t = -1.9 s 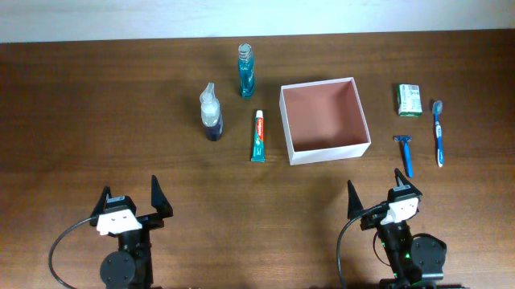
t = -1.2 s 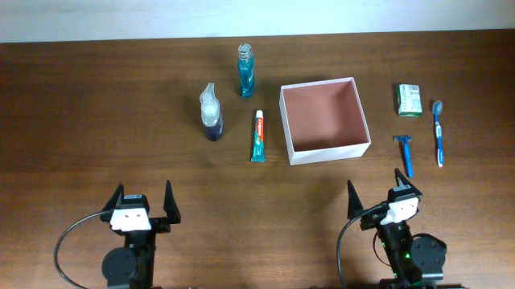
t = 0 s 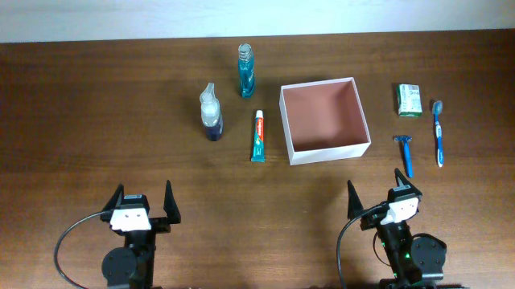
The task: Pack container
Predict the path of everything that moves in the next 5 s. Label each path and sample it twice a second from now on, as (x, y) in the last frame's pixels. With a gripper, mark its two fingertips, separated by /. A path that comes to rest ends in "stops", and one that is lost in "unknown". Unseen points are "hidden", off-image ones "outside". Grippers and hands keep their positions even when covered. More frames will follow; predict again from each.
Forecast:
robot's left gripper: (123, 186)/(166, 183) (123, 186)/(166, 183) (123, 186)/(166, 183) (123, 186)/(166, 183) (124, 178)/(169, 177) (116, 138)/(167, 147) (160, 70)/(204, 89) (178, 85)/(219, 93) (182, 91)/(221, 97) (187, 94)/(225, 100) (203, 104)/(240, 114)

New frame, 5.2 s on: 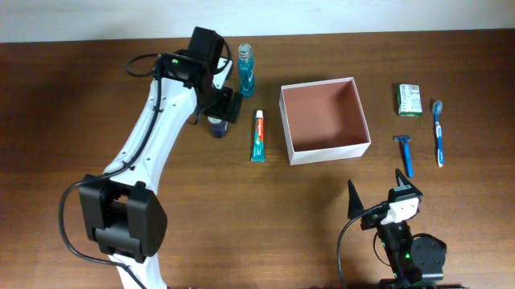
clear pump bottle with purple liquid: (215, 111) (215, 111) (215, 111) (215, 111) (214, 112) (215, 99) (235, 67) (306, 64) (310, 88) (304, 97) (297, 100)
robot's left gripper: (196, 104)/(233, 113) (196, 104)/(232, 112) (199, 103)/(234, 111) (204, 103)/(230, 109) (209, 104)/(225, 107) (206, 84)/(223, 87) (230, 55)/(250, 61) (309, 47)/(327, 57) (309, 78)/(324, 86) (300, 85)/(315, 92) (291, 85)/(308, 92)

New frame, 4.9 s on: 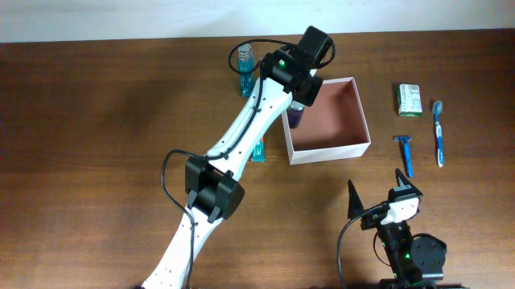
teal mouthwash bottle: (246, 71) (246, 71) hidden (246, 71) (246, 71) (246, 71) (246, 71) (246, 71) (250, 30) (315, 26) (338, 51)
robot's left gripper: (291, 85)/(309, 92) (294, 71)/(314, 79) (238, 14)/(269, 19) (219, 19)/(248, 23) (229, 43)/(256, 48) (232, 53)/(258, 58) (234, 64)/(259, 68) (242, 66)/(253, 68) (244, 26)/(257, 29) (307, 10)/(323, 16) (332, 66)/(345, 73)

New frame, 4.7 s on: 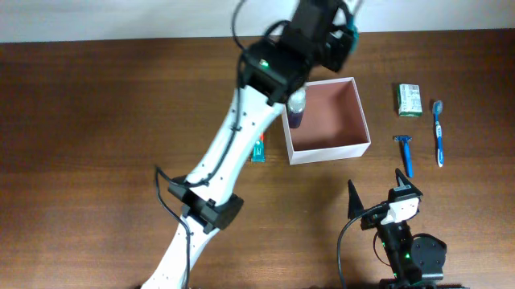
teal mouthwash bottle: (347, 29) (332, 66) (320, 97) (317, 100) (313, 105) stops
robot's left gripper: (336, 32)/(351, 40) (325, 77)/(338, 84) (316, 87)/(328, 93) (313, 85)/(328, 92) (317, 76)/(333, 84) (299, 32)/(322, 42) (207, 45)/(249, 54) (184, 66)/(225, 70) (158, 66)/(199, 64) (157, 66)/(198, 65) (152, 69)/(193, 69)
robot's right gripper: (351, 181)/(392, 172) (351, 181)/(392, 172) (351, 181)/(392, 172) (351, 181)/(392, 172) (351, 181)/(392, 172) (351, 181)/(392, 172) (351, 181)/(392, 172) (351, 181)/(392, 172) (376, 165)/(427, 158) (448, 97)/(510, 96) (437, 81)/(475, 89)

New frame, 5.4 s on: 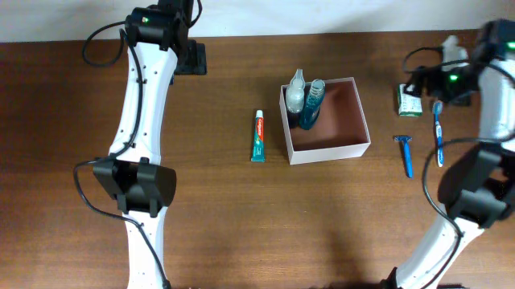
green and white soap box: (409, 100) (409, 100) (409, 100) (409, 100) (408, 100) (407, 98) (413, 87) (398, 79) (378, 83) (358, 90) (340, 104)
robot's right gripper: (402, 91)/(435, 97) (398, 86)/(434, 87) (390, 97)/(424, 98) (387, 103)/(418, 104) (389, 106)/(414, 107) (395, 107)/(412, 107) (400, 94)/(415, 96) (387, 81)/(402, 84) (345, 83)/(359, 83) (334, 103)/(348, 103) (331, 97)/(349, 97)

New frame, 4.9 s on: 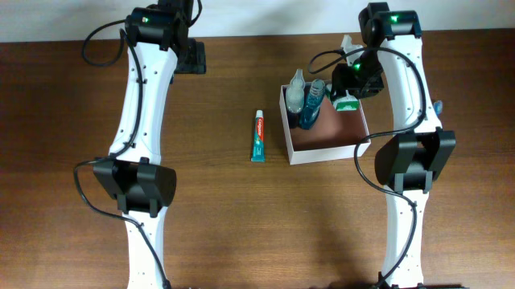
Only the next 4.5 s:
green and white soap box: (343, 96) (330, 136) stops
robot's right gripper: (332, 98)/(349, 98) (333, 98)/(357, 97) (392, 84)/(427, 94) (404, 98)/(437, 113) (397, 147)/(433, 154) (399, 144)/(436, 147) (391, 155)/(427, 157) (390, 153)/(424, 155) (389, 156)/(420, 158) (392, 155)/(418, 156)

